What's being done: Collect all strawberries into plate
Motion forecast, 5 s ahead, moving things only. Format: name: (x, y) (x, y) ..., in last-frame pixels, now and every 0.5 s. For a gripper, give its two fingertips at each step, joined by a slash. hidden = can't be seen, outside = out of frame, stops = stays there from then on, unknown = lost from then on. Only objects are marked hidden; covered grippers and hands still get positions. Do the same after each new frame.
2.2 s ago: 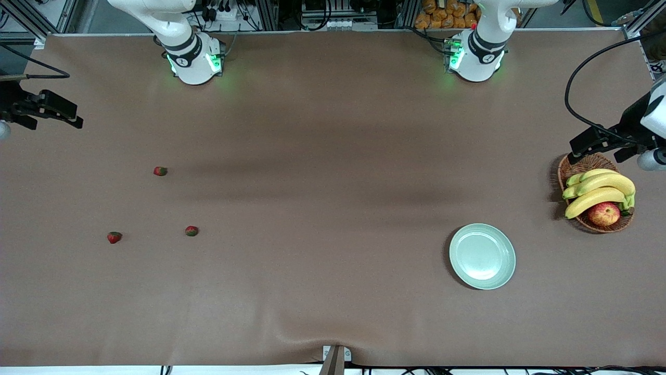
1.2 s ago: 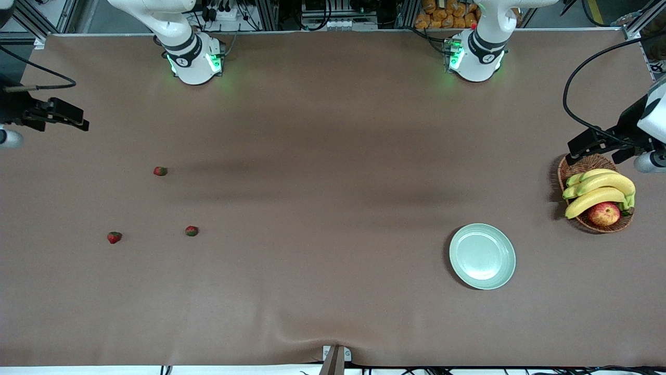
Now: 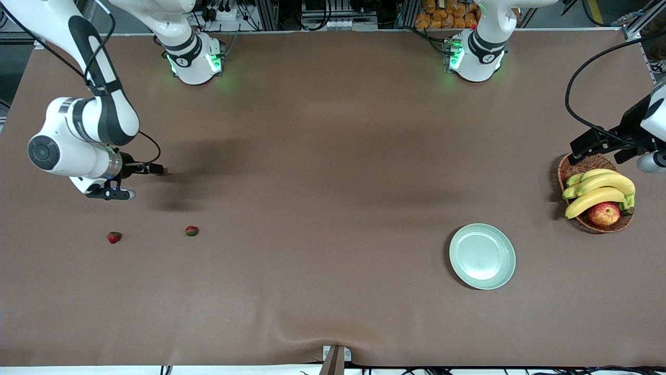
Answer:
red strawberry: (160, 171) hidden hidden hidden hidden hidden (179, 189) hidden hidden hidden hidden
robot's left gripper: (571, 162)/(613, 160) (577, 155)/(620, 153) (577, 152)/(619, 149) (575, 154)/(617, 151) (574, 154)/(615, 151) (572, 153)/(614, 151) (570, 155)/(611, 152) (567, 156)/(609, 154) (566, 157)/(607, 155) (539, 170)/(577, 170) (500, 183)/(534, 185)
robot's right gripper: (134, 169)/(160, 170) (141, 173)/(166, 174) (140, 173)/(165, 173) (143, 172)/(166, 172) (152, 172)/(162, 172) (160, 183)/(171, 181) (179, 194)/(190, 191) (241, 198)/(253, 193) (317, 206)/(328, 202) (369, 194)/(380, 190) (373, 195)/(385, 191)

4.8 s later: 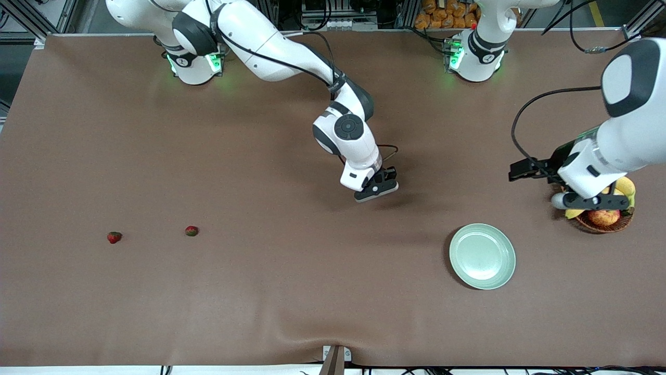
robot's left gripper: (512, 178)/(547, 179) (485, 186)/(518, 188) (459, 189)/(492, 193) (415, 186)/(447, 189) (392, 188)/(422, 191) (371, 192)/(399, 195) (367, 192)/(392, 194) (369, 192)/(388, 194) (371, 192)/(388, 193) (375, 196)/(384, 197) (382, 198)/(391, 199)
robot's right gripper: (375, 193)/(386, 189) (363, 203)/(387, 195) (281, 226)/(312, 226) (207, 241)/(238, 237) (174, 231)/(202, 222) (173, 233)/(200, 225) (179, 236)/(205, 228) (180, 232)/(205, 226) (188, 232)/(196, 230) (209, 238)/(218, 234) (254, 227)/(263, 225)

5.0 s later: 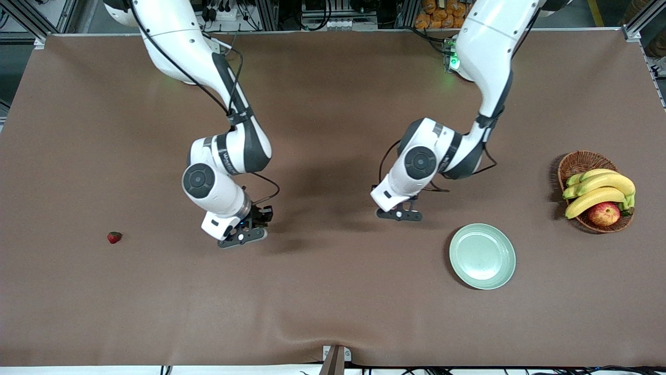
robot's left gripper: (384, 198)/(394, 199) (445, 216)/(455, 218) (475, 236)/(485, 239) (479, 249)/(489, 253) (475, 248)/(498, 257) (463, 242)/(491, 254) (416, 230)/(445, 238) (391, 216)/(419, 221) (386, 215)/(408, 220) (388, 217)/(405, 220) (391, 217)/(402, 219)
robot's right gripper: (256, 226)/(265, 224) (293, 214)/(302, 212) (348, 214)/(357, 211) (370, 225)/(379, 222) (360, 231)/(382, 221) (303, 246)/(333, 236) (187, 253)/(219, 246) (87, 242)/(118, 247) (85, 240)/(109, 247) (105, 236)/(127, 242) (105, 235)/(128, 240)

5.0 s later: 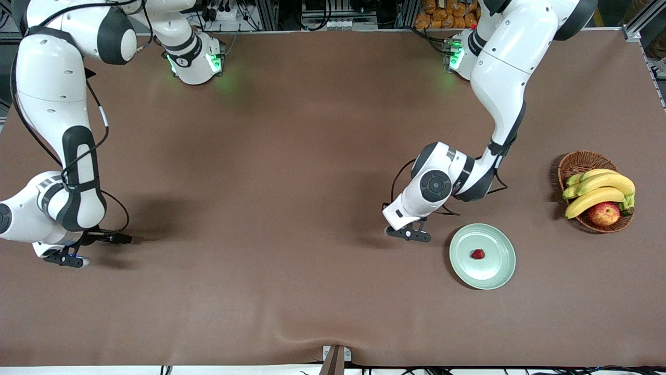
red strawberry: hidden hidden hidden hidden (172, 248) (232, 248) hidden hidden hidden (359, 202) (359, 202)
robot's left gripper: (392, 217)/(402, 219) (403, 223)/(413, 225) (453, 234)/(463, 238) (461, 239)/(472, 244) (459, 238)/(486, 249) (460, 241)/(488, 253) (458, 235)/(487, 247) (441, 229)/(470, 239) (431, 225)/(460, 234) (391, 210)/(420, 216) (357, 200)/(384, 204)
robot's right gripper: (105, 235)/(128, 240) (103, 235)/(127, 239) (105, 236)/(121, 238) (114, 240)/(123, 241) (161, 253)/(171, 251) (249, 251)/(259, 248) (330, 225)/(339, 222) (354, 203)/(363, 199) (341, 209)/(366, 197) (268, 216)/(299, 208) (162, 208)/(196, 204)

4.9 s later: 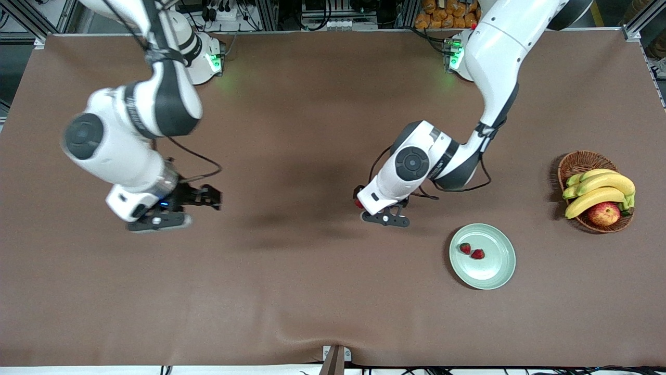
red strawberry: (359, 202) hidden hidden hidden hidden hidden hidden hidden hidden hidden (495, 260)
robot's left gripper: (361, 200)/(389, 204) (346, 198)/(370, 201) (351, 201)/(366, 203) (353, 202)/(365, 204) (362, 209)/(371, 210) (422, 223)/(431, 226) (482, 241)/(492, 245) (496, 250)/(505, 255) (486, 251)/(507, 263) (500, 260)/(531, 275) (512, 265)/(546, 279)
robot's right gripper: (183, 212)/(217, 207) (104, 180)/(140, 177) (69, 150)/(108, 149) (54, 139)/(95, 138) (47, 133)/(87, 133) (39, 133)/(81, 133) (32, 132)/(75, 132) (33, 133)/(75, 133) (24, 132)/(66, 133) stops

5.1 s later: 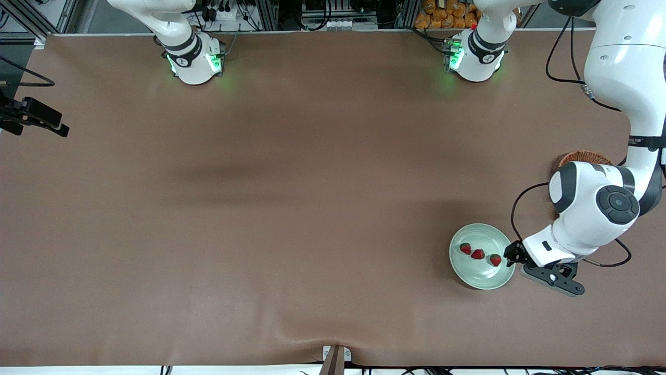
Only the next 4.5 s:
robot's left gripper: (510, 265)/(544, 279) (496, 244)/(531, 255) (505, 216)/(545, 220) (537, 181)/(580, 179) (556, 156)/(600, 152) (566, 156)/(610, 153) (593, 155)/(638, 153) (593, 155)/(637, 153) (592, 156)/(636, 153) (588, 156)/(632, 153)

